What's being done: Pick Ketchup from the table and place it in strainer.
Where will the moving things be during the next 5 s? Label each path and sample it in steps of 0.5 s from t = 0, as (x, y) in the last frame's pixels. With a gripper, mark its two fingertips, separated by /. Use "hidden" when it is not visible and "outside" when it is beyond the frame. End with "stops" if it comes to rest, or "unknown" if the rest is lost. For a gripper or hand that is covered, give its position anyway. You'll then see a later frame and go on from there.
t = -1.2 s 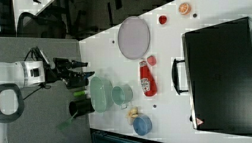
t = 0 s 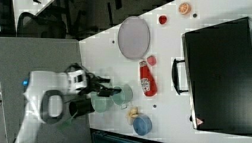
red ketchup bottle: (147, 79) (147, 79) (148, 79) (148, 79) (147, 77) (143, 76) (128, 80) (107, 85) (87, 90) (90, 91) (98, 92)
black robot gripper: (110, 81)/(121, 90) (131, 88)/(136, 88) (139, 86)/(144, 87) (146, 85)/(152, 86) (148, 83)/(153, 84) (144, 82)/(150, 83) (129, 86)/(134, 87) (108, 91)/(113, 93) (88, 97)/(92, 98) (92, 99)/(95, 100) (96, 99)/(102, 101)

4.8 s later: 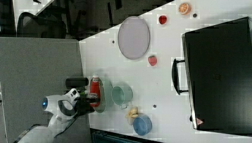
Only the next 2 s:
red ketchup bottle: (95, 92) (100, 93) stops
black robot gripper: (96, 99)/(100, 100) (87, 96)/(93, 101) (74, 90)/(81, 99) (80, 80)/(89, 94) (83, 75)/(93, 92)

